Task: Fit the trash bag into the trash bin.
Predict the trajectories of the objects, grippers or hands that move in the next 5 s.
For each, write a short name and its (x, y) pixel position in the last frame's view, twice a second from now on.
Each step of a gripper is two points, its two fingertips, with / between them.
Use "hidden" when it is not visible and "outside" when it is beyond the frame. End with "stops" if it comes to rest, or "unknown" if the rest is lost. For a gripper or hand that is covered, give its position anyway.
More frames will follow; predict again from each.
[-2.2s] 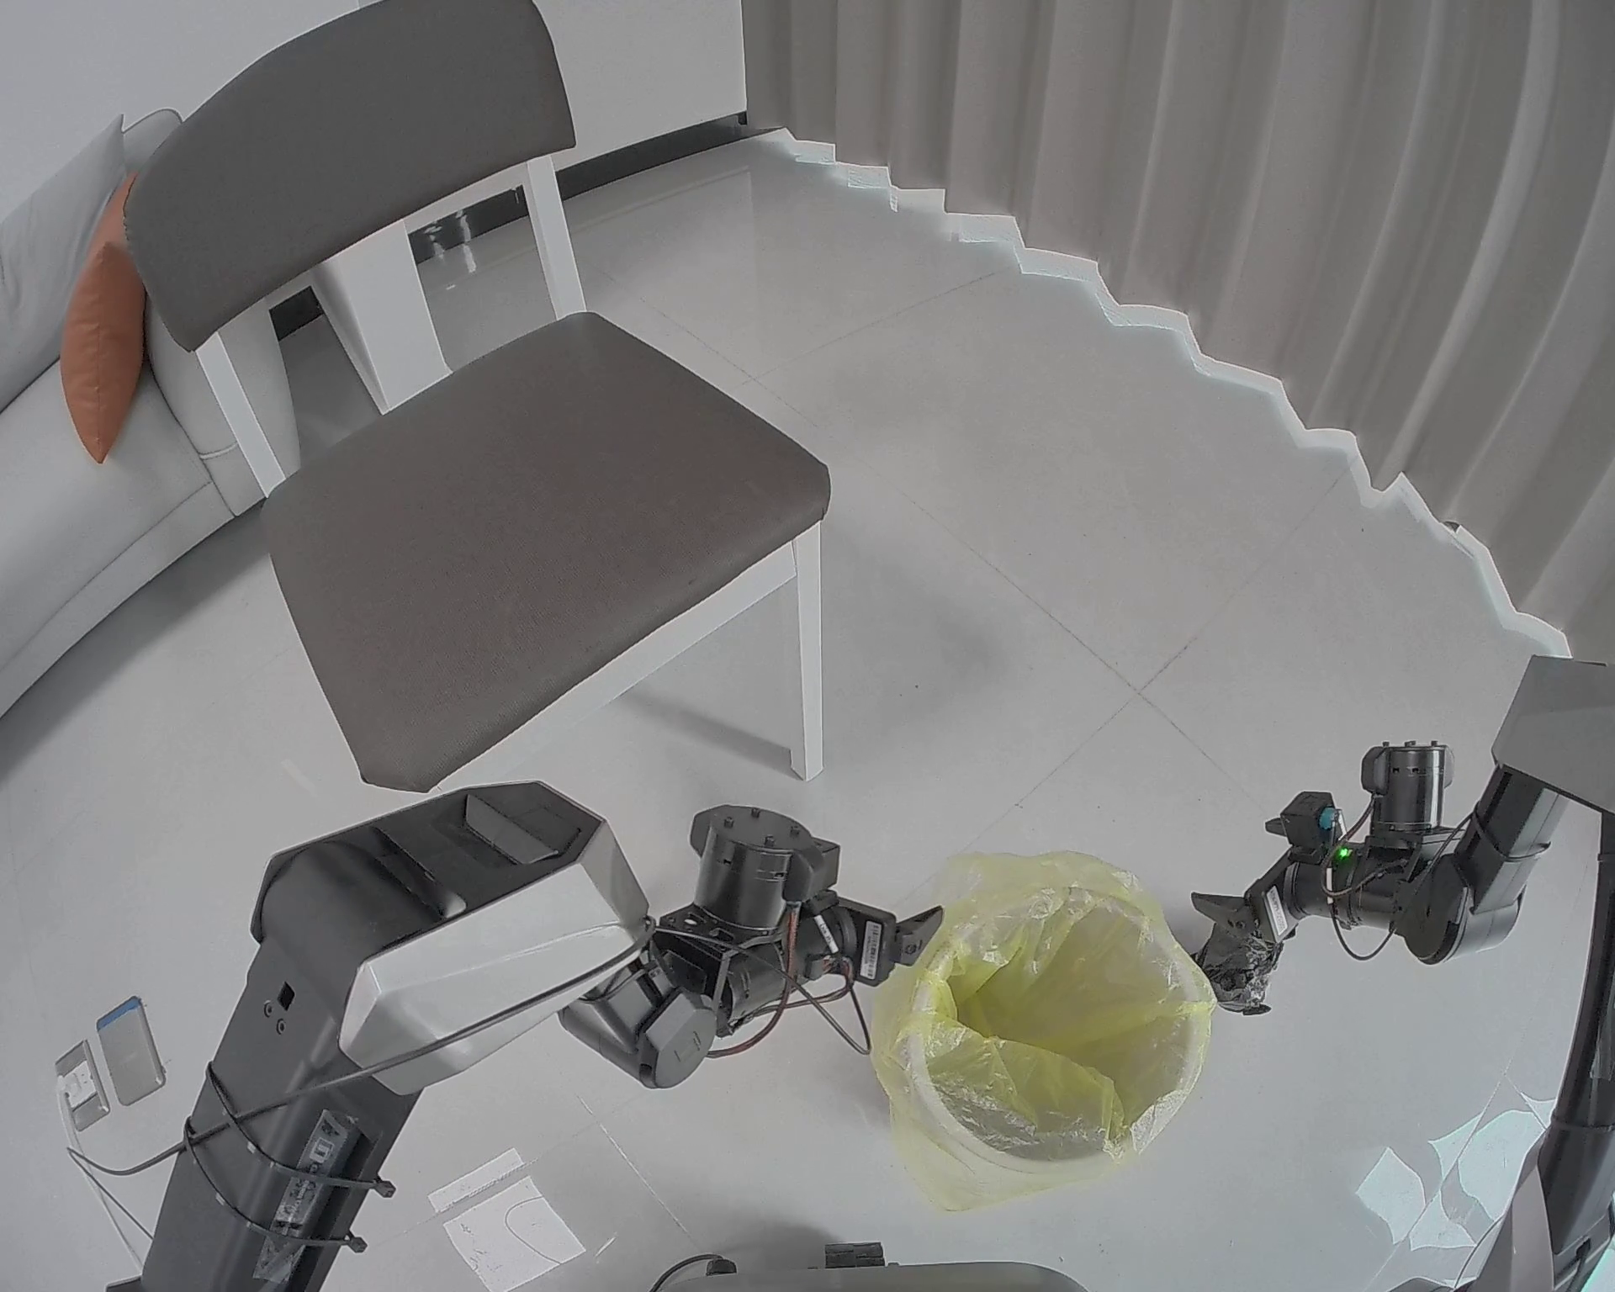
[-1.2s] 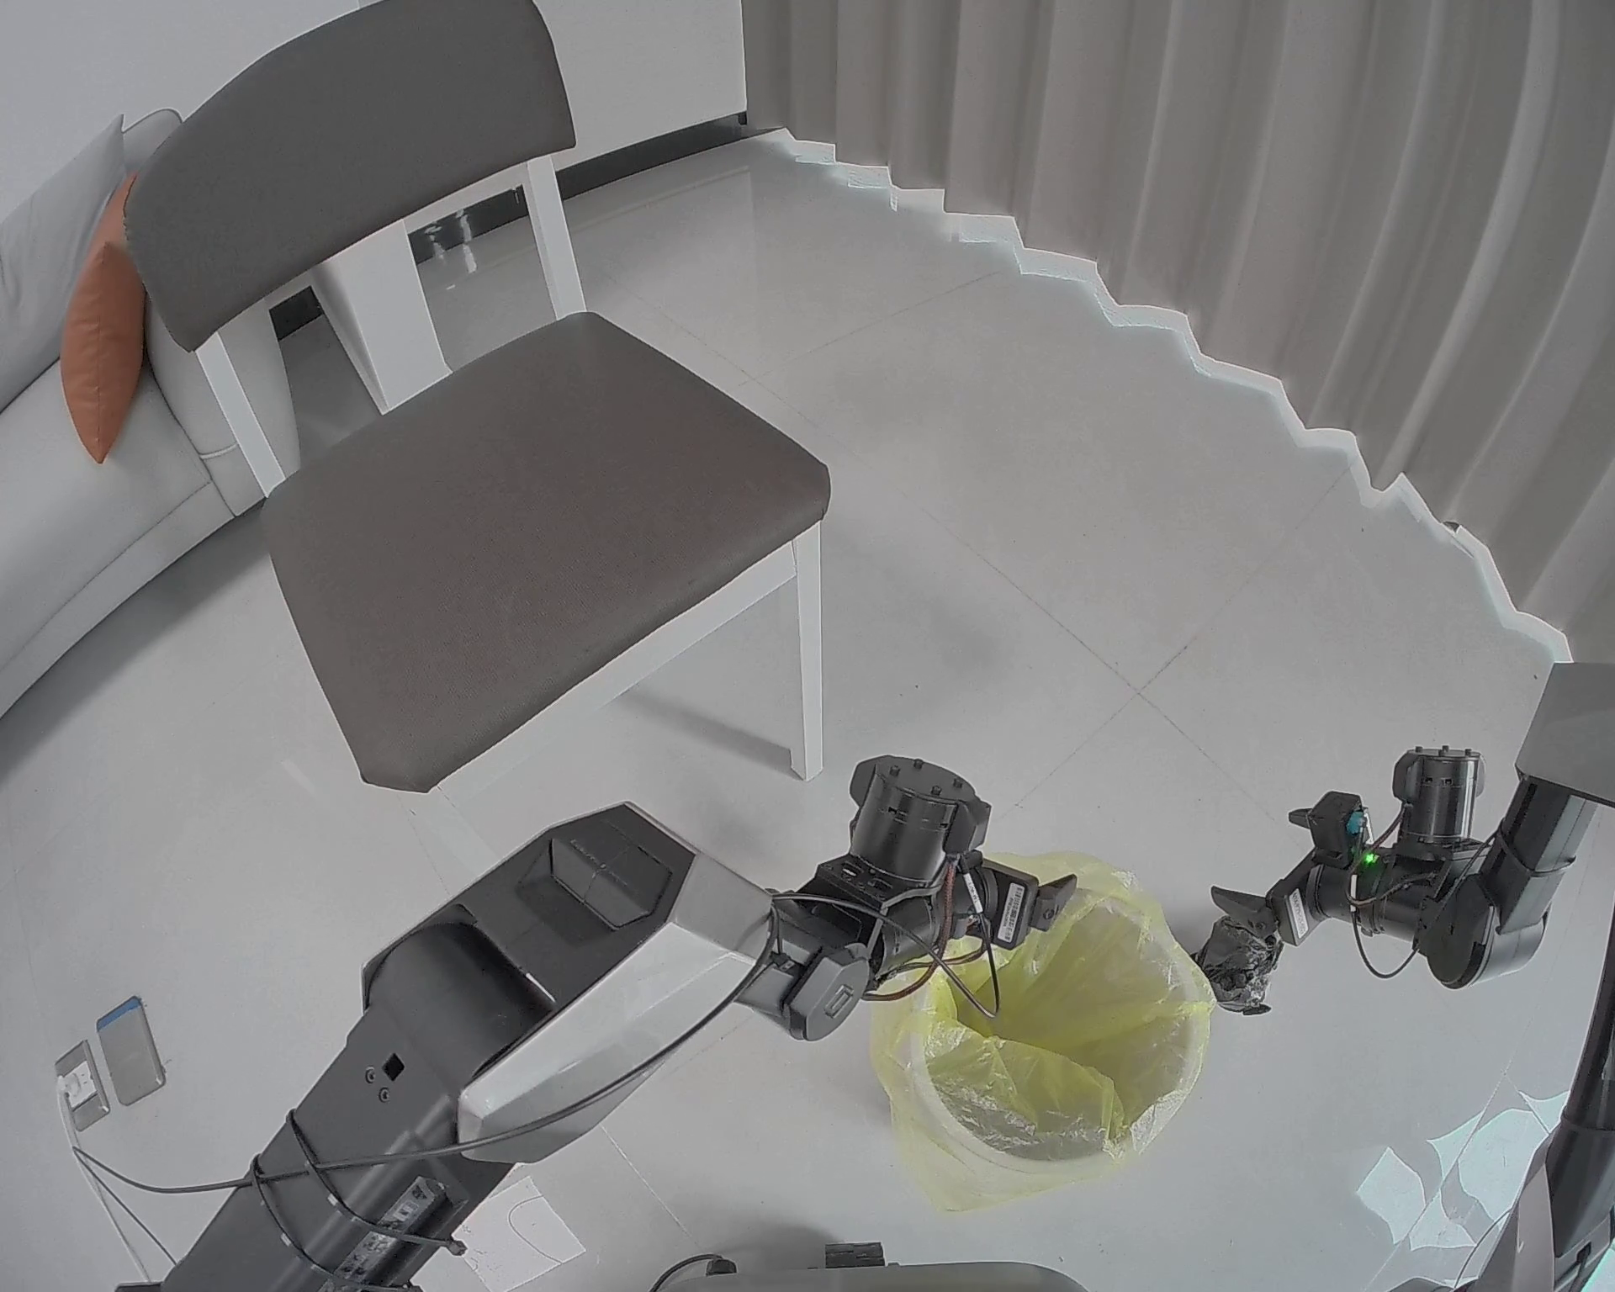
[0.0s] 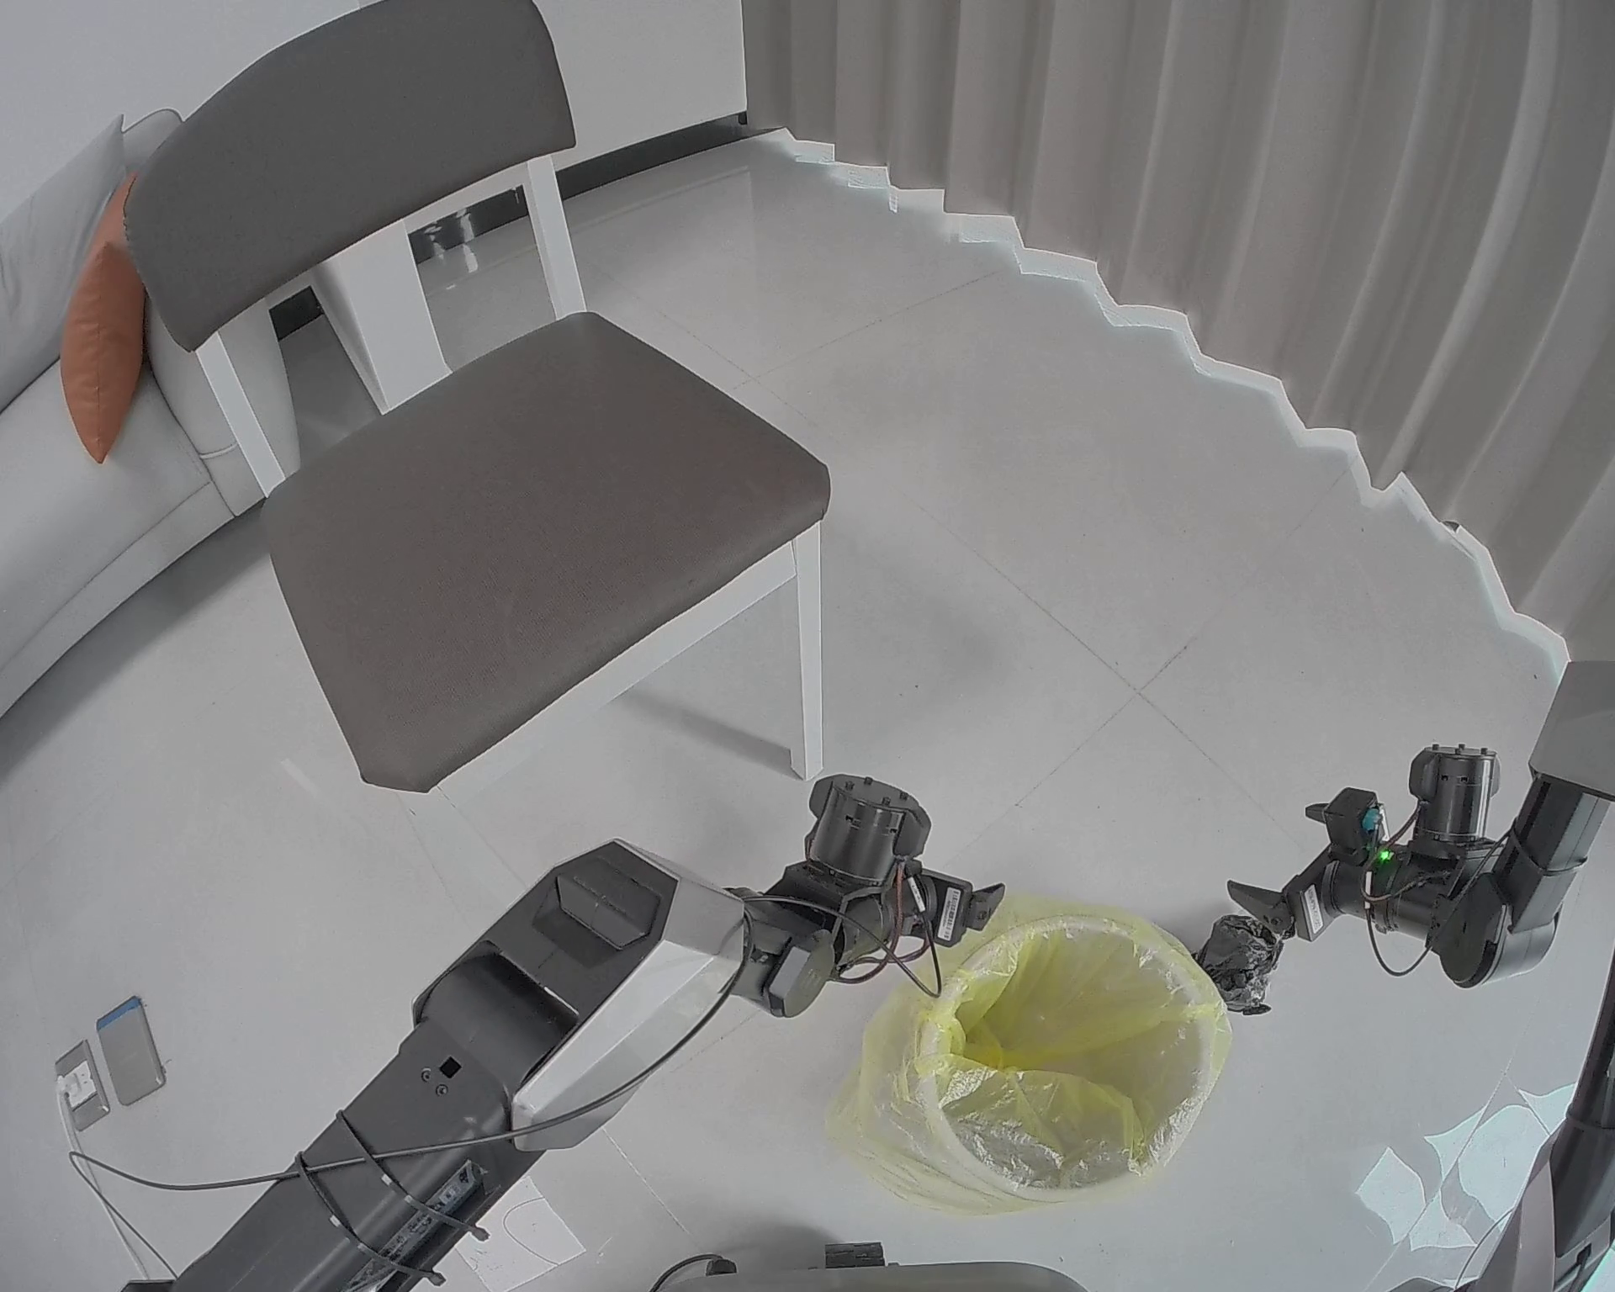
yellow trash bag: (1042, 1055) (1042, 1057) (1042, 1057) (1042, 1057) (1042, 1057) (1045, 1040) (1042, 1002) stops
white trash bin: (1062, 1060) (1055, 1065) (1055, 1065) (1055, 1065) (1055, 1065) (1055, 1047) (1050, 1009) stops
crumpled black plastic bag: (1234, 964) (1234, 964) (1234, 964) (1234, 964) (1234, 964) (1231, 954) (1229, 916) stops
robot's left gripper: (902, 863)/(998, 895) (901, 777)/(1005, 800) (853, 834)/(963, 864) (807, 860)/(928, 901) (840, 852)/(966, 899) (851, 867)/(977, 917) (863, 846)/(988, 896) (870, 843)/(993, 893) (878, 844)/(1000, 895) (876, 835)/(999, 886) (879, 828)/(1003, 879)
robot's right gripper: (1237, 882)/(1312, 814) (1248, 876)/(1323, 810) (1271, 911)/(1345, 851) (1294, 925)/(1364, 875) (1267, 928)/(1333, 882) (1253, 918)/(1319, 871) (1248, 912)/(1313, 866) (1233, 888)/(1295, 845) (1221, 895)/(1281, 854) (1226, 896)/(1284, 859) (1266, 890)/(1269, 888)

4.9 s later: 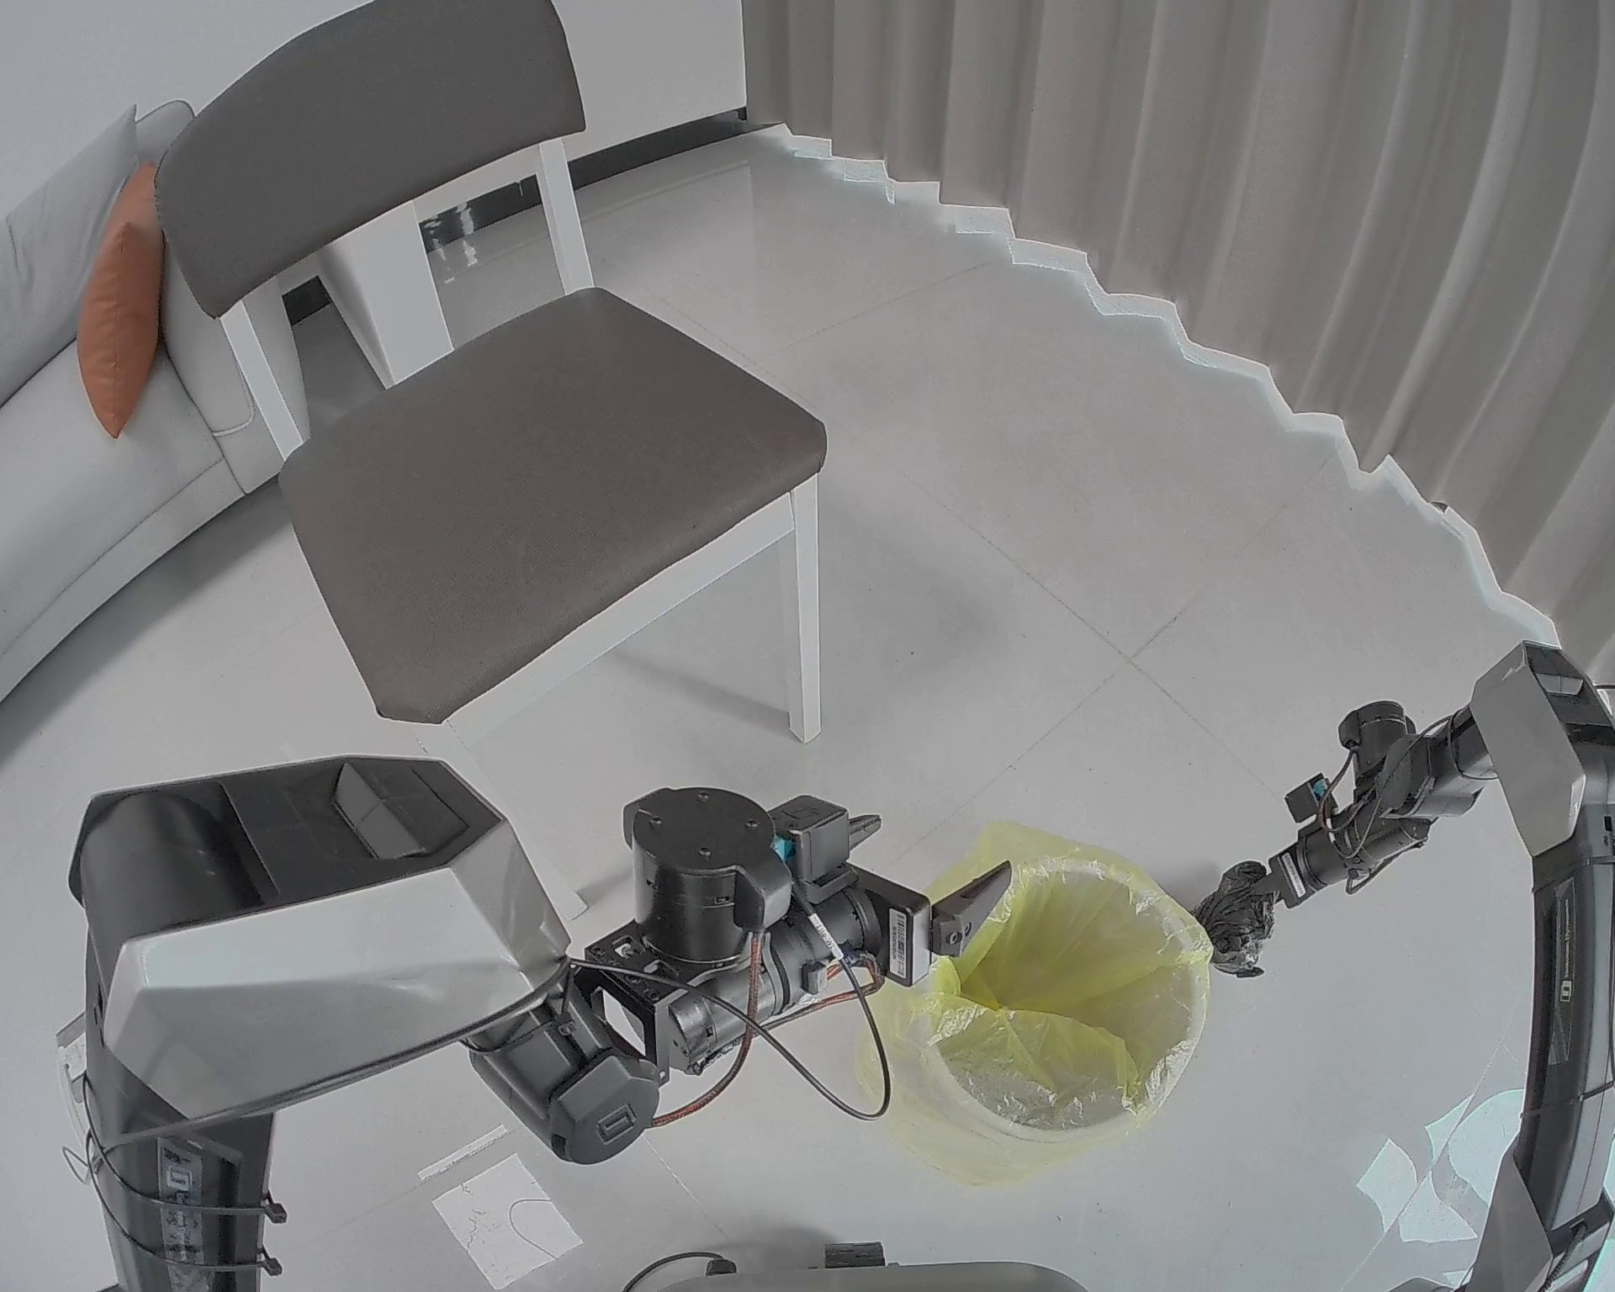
crumpled black plastic bag: (1231, 921) (1243, 922) (1264, 903) (1279, 787) (1171, 795) (1135, 873) (1099, 950) (1085, 984) (1057, 1004) (1042, 1065) (1044, 1036)
robot's left gripper: (879, 828)/(1003, 878) (882, 830)/(1005, 881) (881, 837)/(1003, 888) (852, 844)/(970, 891) (824, 846)/(940, 890) (814, 834)/(931, 875) (798, 825)/(914, 864) stops
robot's right gripper: (1264, 888)/(1267, 886) (1279, 890)/(1283, 888) (1314, 858)/(1318, 856) (1333, 740)/(1336, 736) (1239, 737)/(1242, 731) (1194, 868)/(1196, 861) (1152, 938)/(1155, 932) (1134, 933)/(1138, 927) (1095, 956)/(1098, 950) (1075, 1036)/(1078, 1030) (1095, 974)/(1098, 969)

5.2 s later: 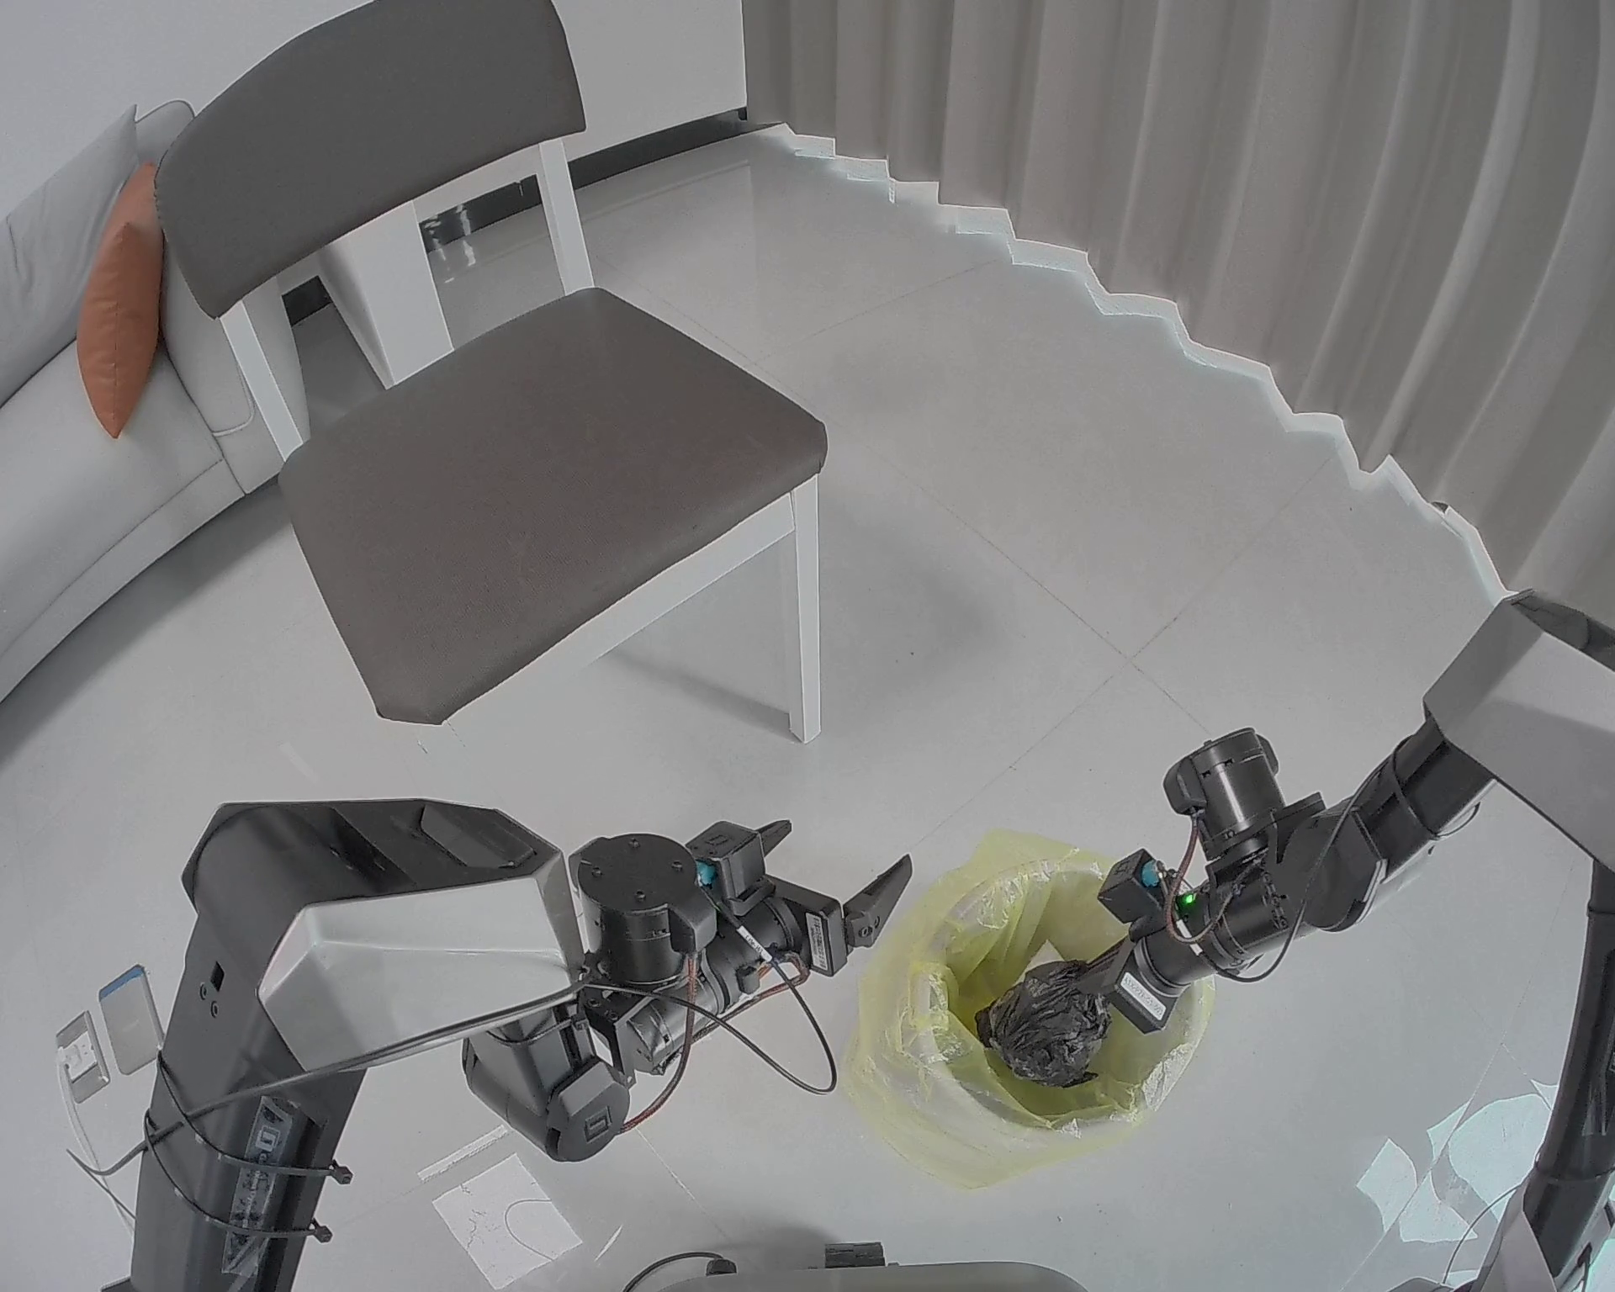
crumpled black plastic bag: (1045, 1025) (1033, 1039) (1022, 1054) stops
robot's left gripper: (792, 832)/(906, 871) (791, 830)/(906, 869) (795, 831)/(909, 870) (794, 838)/(908, 879) (771, 892)/(884, 948) (625, 826)/(764, 882) (336, 764)/(479, 816) (104, 827)/(208, 878) (48, 946)/(141, 1007) (67, 1047)/(174, 1111) (40, 1067)/(133, 1083)
robot's right gripper: (1082, 981)/(1085, 976) (1060, 1008)/(1068, 994) (1042, 1048)/(1095, 961) (1061, 1011)/(1117, 918) (1147, 915)/(1227, 818) (1266, 790)/(1373, 718) (1487, 799)/(1577, 747) (1552, 1002)/outside (1571, 1031)/outside (1548, 1057)/outside (1539, 1066)/outside

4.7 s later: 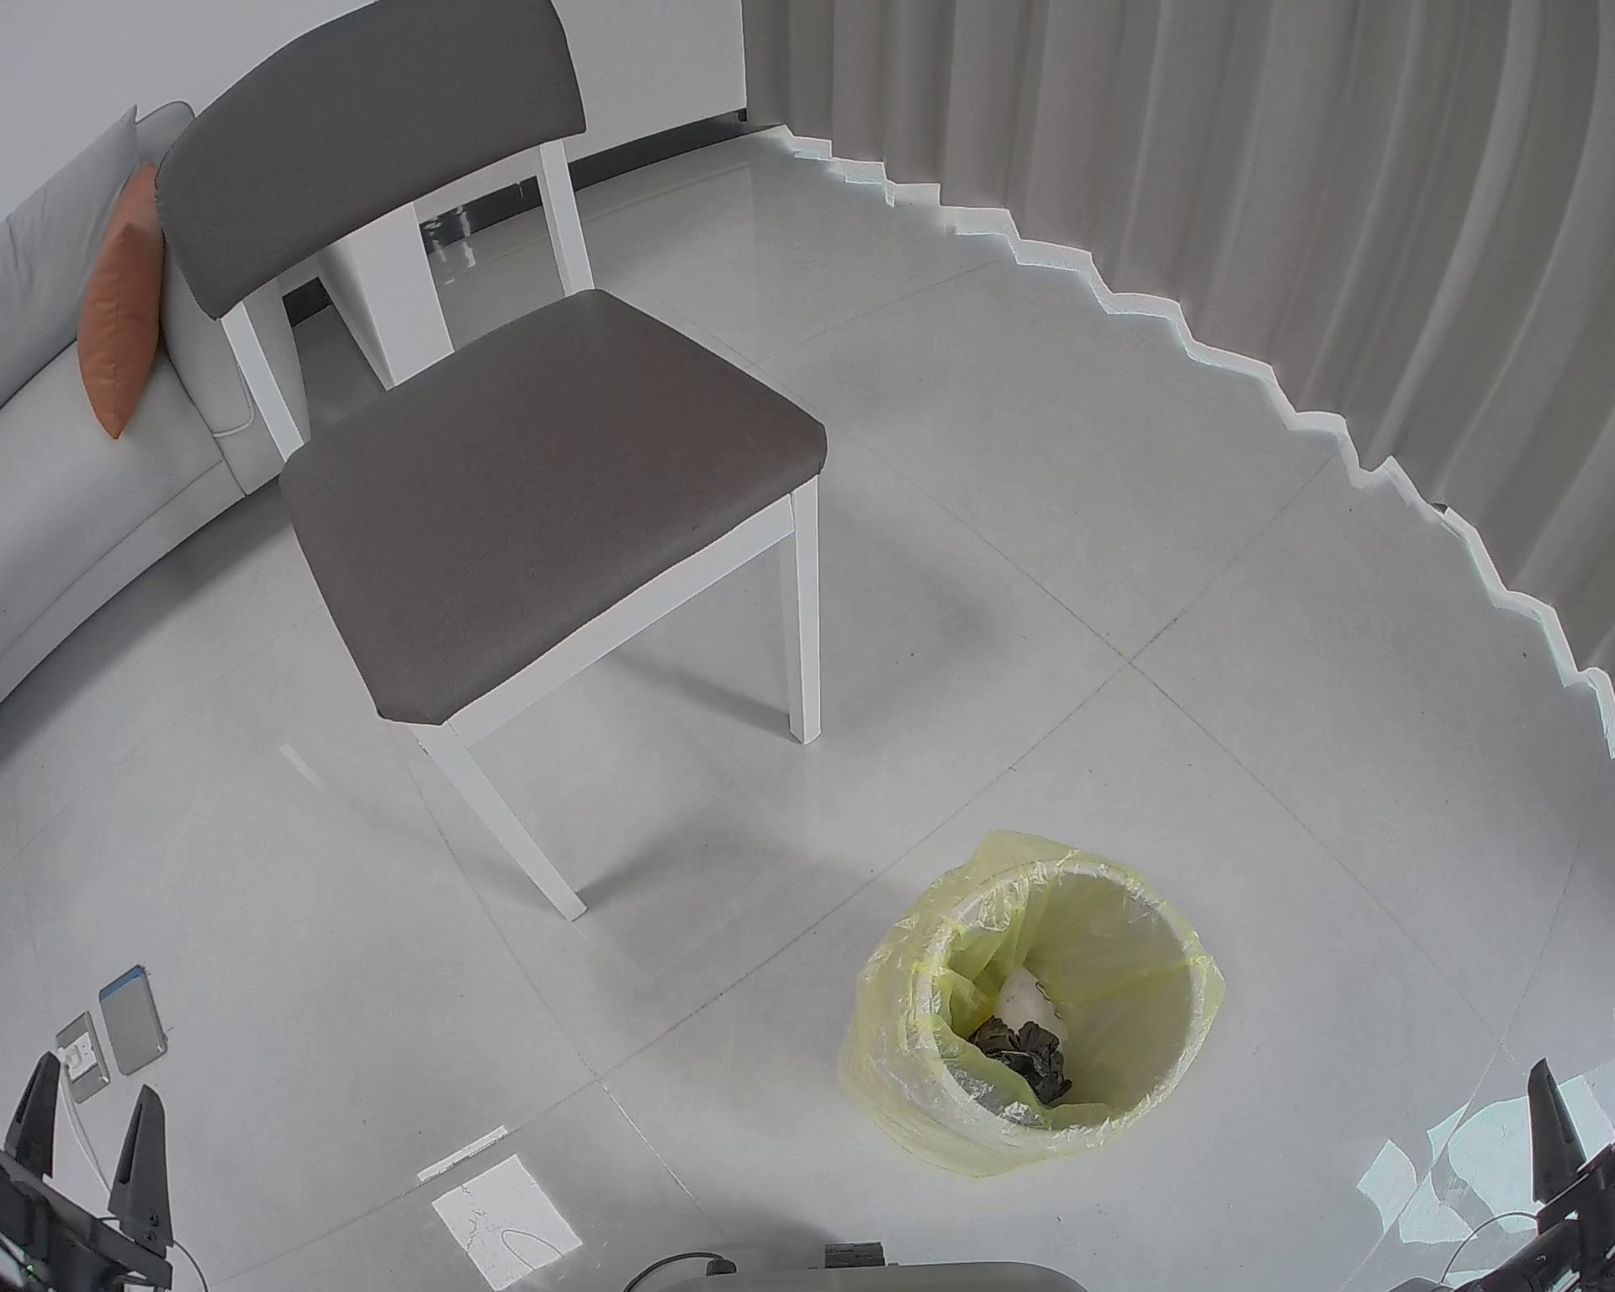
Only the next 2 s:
robot's left gripper: (62, 1063)/(161, 1101) (54, 1068)/(152, 1096) (67, 1088)/(171, 1114) (83, 1089)/(194, 1136) (78, 1085)/(187, 1134)

